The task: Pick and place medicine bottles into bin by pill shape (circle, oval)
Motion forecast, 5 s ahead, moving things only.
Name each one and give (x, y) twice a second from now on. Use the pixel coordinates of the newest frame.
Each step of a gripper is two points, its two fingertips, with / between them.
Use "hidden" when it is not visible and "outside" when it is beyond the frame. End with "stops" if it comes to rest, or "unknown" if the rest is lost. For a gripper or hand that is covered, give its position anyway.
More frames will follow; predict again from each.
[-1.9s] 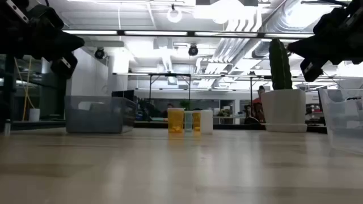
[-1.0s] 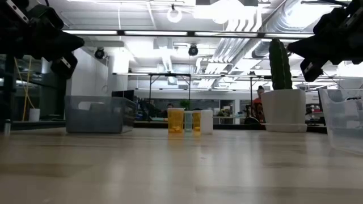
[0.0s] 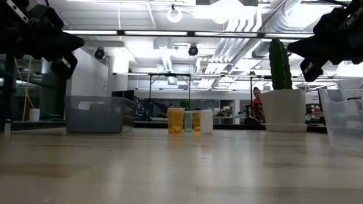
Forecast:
robot's left gripper: (84, 43)/(83, 43) (84, 43)/(83, 43) (84, 43)/(83, 43) (87, 45)/(87, 44) (93, 20)/(93, 19) outside outside outside outside outside outside

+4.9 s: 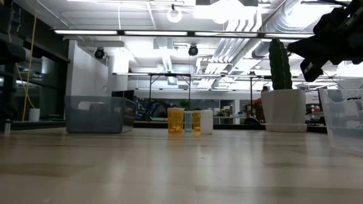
clear green pill bottle: hidden hidden (87, 51) (103, 91) (109, 107) (115, 108) (120, 109) (120, 111) (121, 119) stops
robot's left gripper: outside outside (96, 44)/(96, 43) (106, 94)/(107, 94) (114, 103)/(116, 103) (119, 103)/(121, 103) (118, 103)/(121, 103) (120, 103)/(122, 103) (119, 112)/(121, 113) (119, 110)/(121, 111) (123, 93)/(126, 93)

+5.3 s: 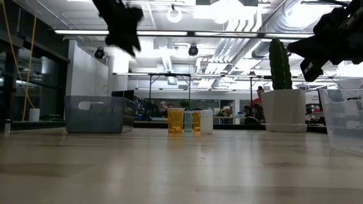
robot's left gripper: (134, 54)/(139, 49) (123, 10)/outside (119, 11)/outside (122, 15)/outside (121, 13)/outside (121, 13)/outside (120, 17)/(118, 0) (67, 26)/(49, 3) outside outside outside
robot's right gripper: (288, 49)/(288, 49) (287, 49)/(287, 49) (287, 12)/(287, 12) outside outside outside (242, 0)/(242, 0) (242, 7)/(242, 7) (243, 13)/(243, 13) (243, 19)/(243, 19) (243, 23)/(243, 23)

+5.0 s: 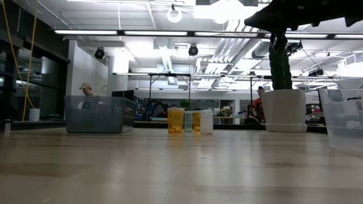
clear green bottle with reddish pills: hidden hidden hidden (19, 32) (75, 18) (144, 0) (158, 23) (183, 40) (180, 46) (181, 46) (187, 38)
robot's left gripper: outside outside outside outside outside (140, 1)/outside (156, 31)/(156, 23) (180, 40)/(180, 35) (179, 44)/(180, 39) (180, 43)/(181, 37) (184, 36)/(186, 30)
robot's right gripper: (243, 23)/(243, 23) (243, 24)/(243, 24) (243, 25)/(243, 25) (243, 26)/(243, 26) (242, 17)/(242, 17) (242, 14)/(242, 14) (224, 18)/(224, 23) (195, 26)/(196, 38) (185, 43)/(189, 52) (183, 38)/(189, 54) (182, 36)/(186, 51)

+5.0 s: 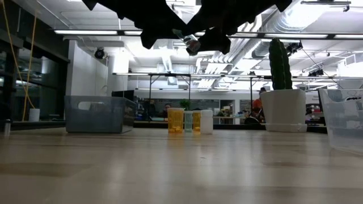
clear green bottle with reddish pills: (187, 38) (187, 38) (187, 37) hidden hidden hidden hidden hidden (362, 86) (360, 118) (357, 129)
robot's left gripper: (184, 36)/(186, 30) (184, 36)/(186, 30) (184, 36)/(186, 30) (184, 35)/(185, 24) outside outside outside stops
robot's right gripper: (182, 36)/(186, 51) (182, 39)/(185, 47) (183, 40)/(184, 46) (183, 40)/(184, 45) (205, 17)/(205, 23) outside outside outside outside outside outside

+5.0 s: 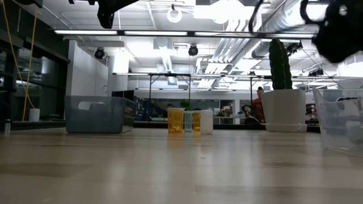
white pill bottle: (206, 122) (206, 122) (206, 122) (206, 122) (206, 122) (206, 122) (206, 122) (210, 71) (213, 20) (213, 8) hidden
robot's right gripper: outside (238, 20)/(243, 39) (203, 5)/(206, 18) (204, 16)/(209, 27) (198, 78)/(210, 84) (198, 116)/(210, 117) (200, 115)/(208, 117) (198, 94)/(203, 97) (214, 7)/(216, 16) outside outside

